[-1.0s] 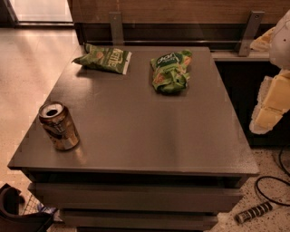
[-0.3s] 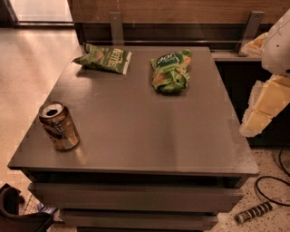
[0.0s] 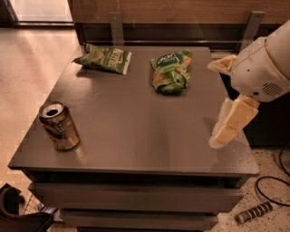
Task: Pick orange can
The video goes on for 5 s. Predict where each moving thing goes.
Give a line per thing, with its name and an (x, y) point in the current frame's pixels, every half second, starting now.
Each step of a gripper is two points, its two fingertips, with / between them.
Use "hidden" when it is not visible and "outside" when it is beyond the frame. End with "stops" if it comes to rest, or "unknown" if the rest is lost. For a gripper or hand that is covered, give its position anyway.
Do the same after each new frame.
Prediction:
robot gripper: (209, 66)/(214, 144) (174, 74)/(179, 151) (153, 76)/(156, 153) (139, 77)/(137, 152) (122, 79)/(114, 150) (106, 84)/(92, 150) (90, 87)/(73, 153) (73, 91)/(57, 152) (53, 102)/(41, 144) (51, 104)/(42, 133) (53, 100)/(43, 129)

